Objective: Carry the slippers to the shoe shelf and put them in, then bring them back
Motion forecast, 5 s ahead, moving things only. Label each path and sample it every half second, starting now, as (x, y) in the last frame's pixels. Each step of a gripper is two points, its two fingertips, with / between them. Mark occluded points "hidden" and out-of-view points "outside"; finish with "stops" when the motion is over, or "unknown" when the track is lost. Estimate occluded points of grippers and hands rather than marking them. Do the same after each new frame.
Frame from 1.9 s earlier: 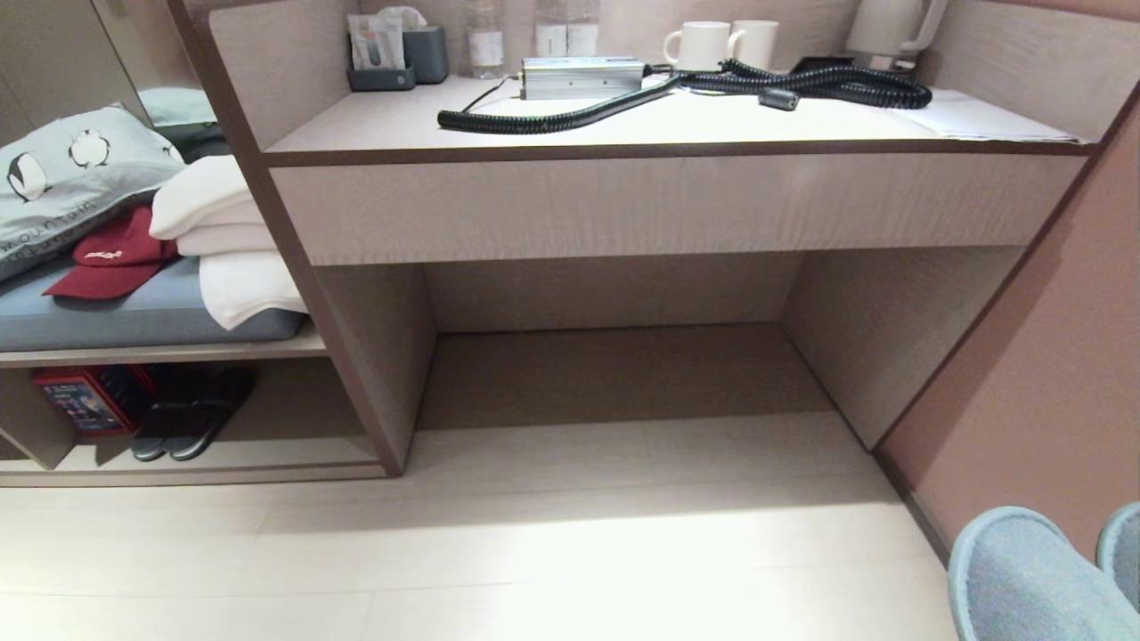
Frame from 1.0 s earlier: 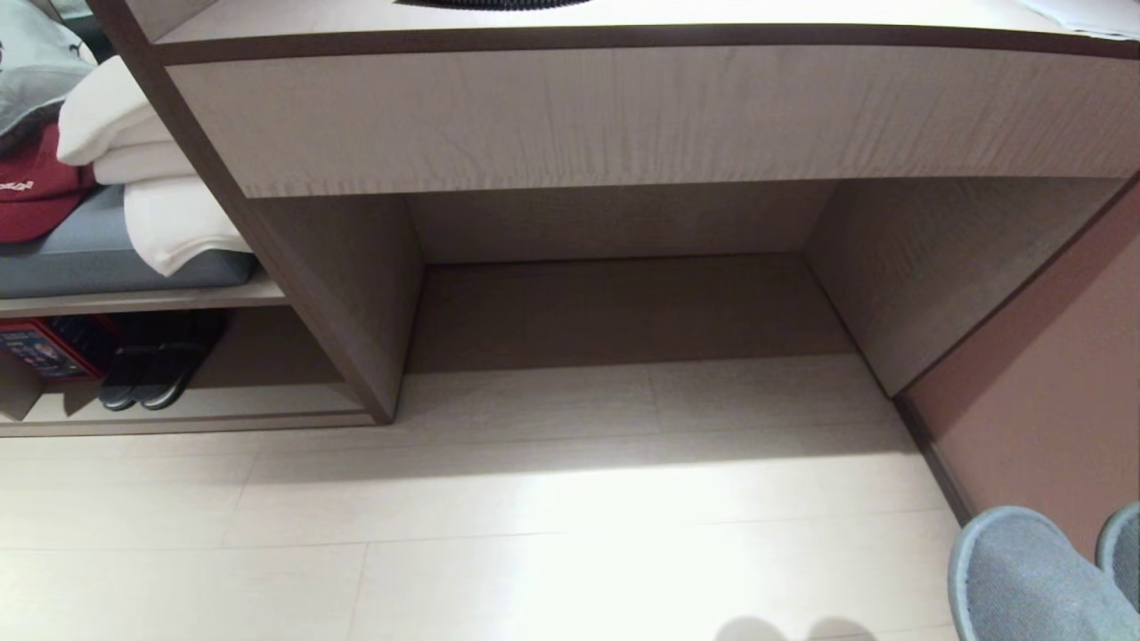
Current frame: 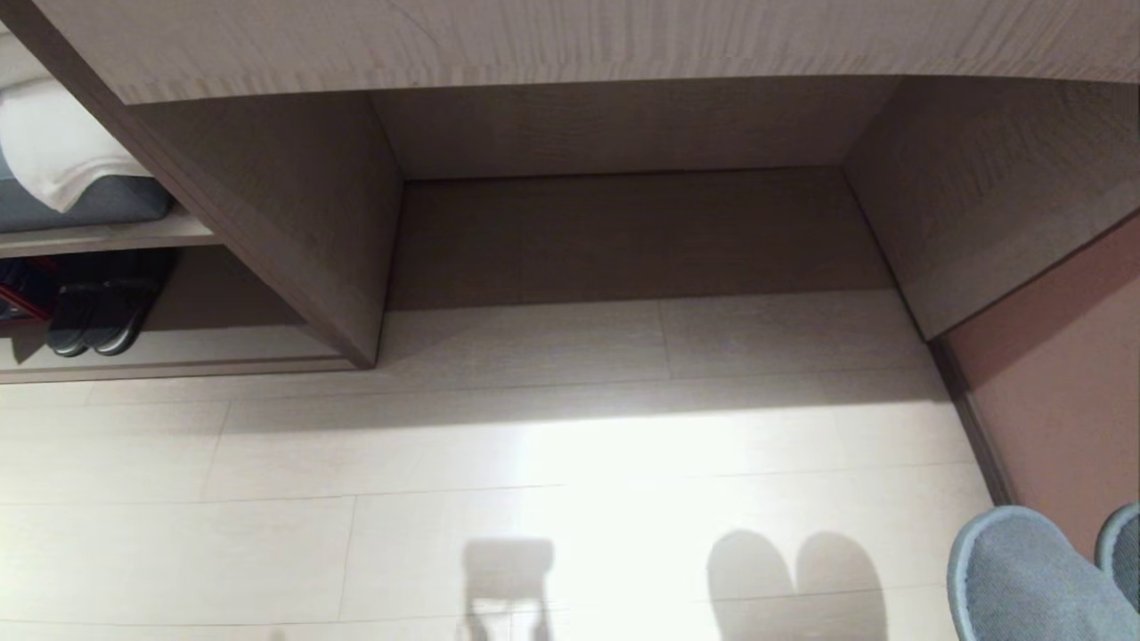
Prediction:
grey slipper: (1044, 591) (1044, 591) (1044, 591) (1044, 591) (1044, 591) (1044, 591) (1044, 591) (1064, 518) (930, 331) (817, 221) (783, 234)
grey slipper: (1126, 559) (1126, 559) (1126, 559) (1126, 559) (1126, 559) (1126, 559) (1126, 559) (1129, 452) (1025, 298) (914, 214) (886, 227)
robot's right gripper: outside outside outside outside outside outside outside outside (976, 278)/(979, 278) (858, 185)/(861, 185) (813, 221)/(852, 218)

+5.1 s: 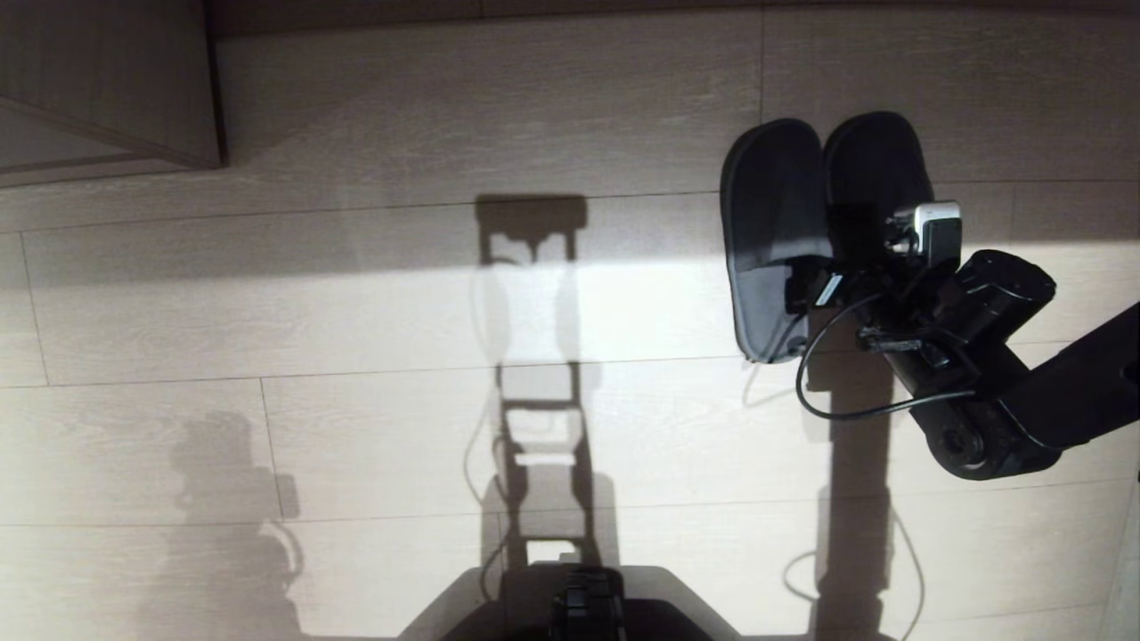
grey slipper: (775, 239) (769, 245) (767, 264) (763, 274) (766, 274) (766, 274) (766, 274) (771, 274) (780, 263) (788, 249) (793, 247)
grey slipper: (880, 231) (889, 241) (887, 253) stops
robot's right gripper: (808, 229)/(856, 225) (800, 242)/(868, 237) (793, 265)/(868, 255) (786, 278)/(861, 263) (809, 303)/(891, 284) (828, 336)/(868, 321) (791, 345)/(793, 344) (785, 285)/(788, 284) (807, 251)/(809, 250) (836, 235)/(838, 234) (846, 243)/(848, 242)

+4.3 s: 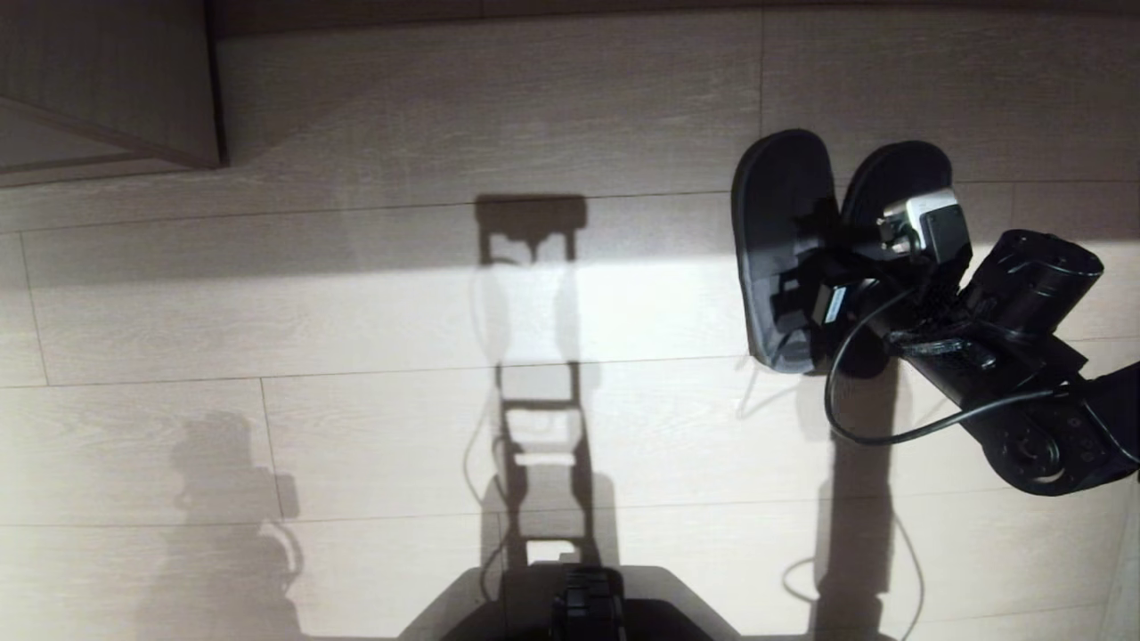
grey slipper: (786, 249) (792, 248) (797, 246) (800, 246) (800, 246) (800, 246) (800, 246) (794, 251) (782, 265) (756, 296) (738, 324)
grey slipper: (887, 258) (889, 259) (892, 260) (892, 260) (892, 260) (892, 260) (892, 260) (886, 264) (870, 276) (834, 304) (809, 331)
robot's right gripper: (824, 237)/(827, 236) (849, 236)/(851, 235) (839, 279)/(841, 278) (894, 278)/(897, 278) outside outside outside outside stops

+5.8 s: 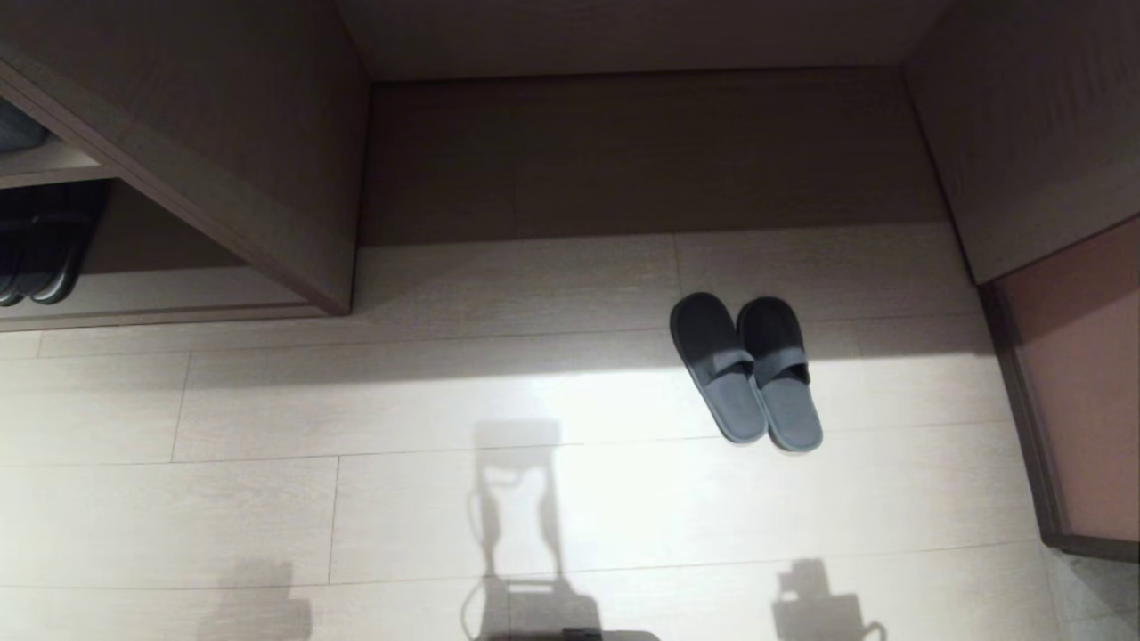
grey slipper: (716, 367) (707, 391) (700, 417) (695, 443) (690, 470) (687, 497) (684, 524) (684, 551) (684, 573) (699, 575) (739, 573)
grey slipper: (778, 372) (766, 399) (755, 424) (747, 449) (741, 475) (737, 502) (733, 529) (731, 556) (730, 577) (746, 579) (787, 577)

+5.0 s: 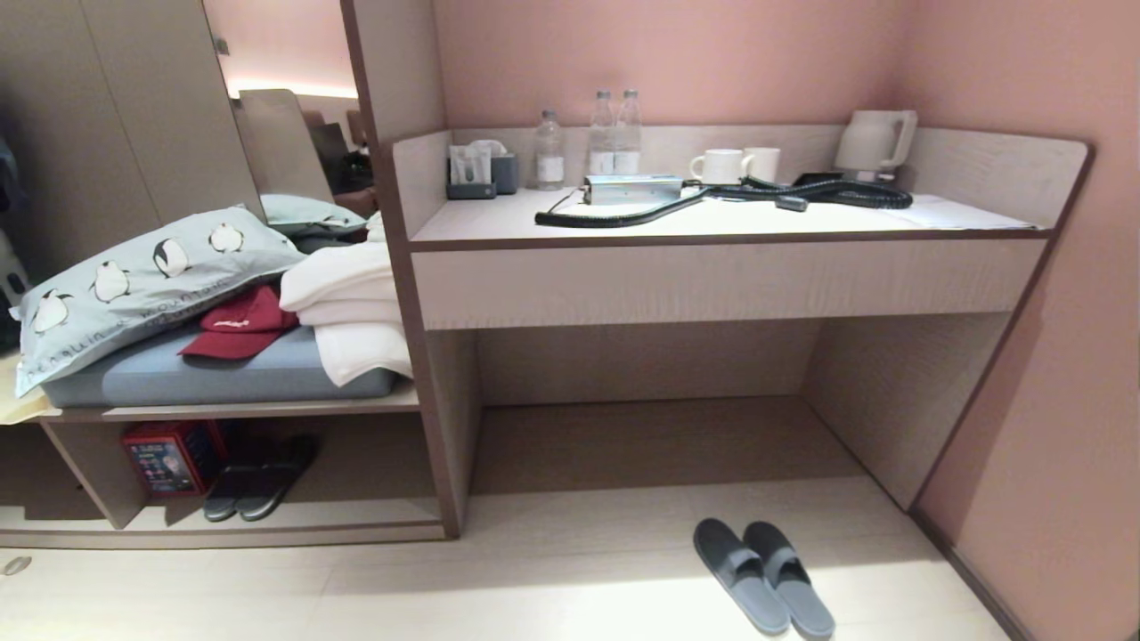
grey slipper: (739, 573) (779, 571) (818, 570) (837, 564) (830, 541) (814, 513) (797, 484) (781, 457) (768, 436) (756, 417) (748, 401)
grey slipper: (787, 577) (827, 575) (866, 573) (885, 567) (876, 543) (857, 515) (837, 487) (818, 460) (803, 439) (790, 419) (778, 403)

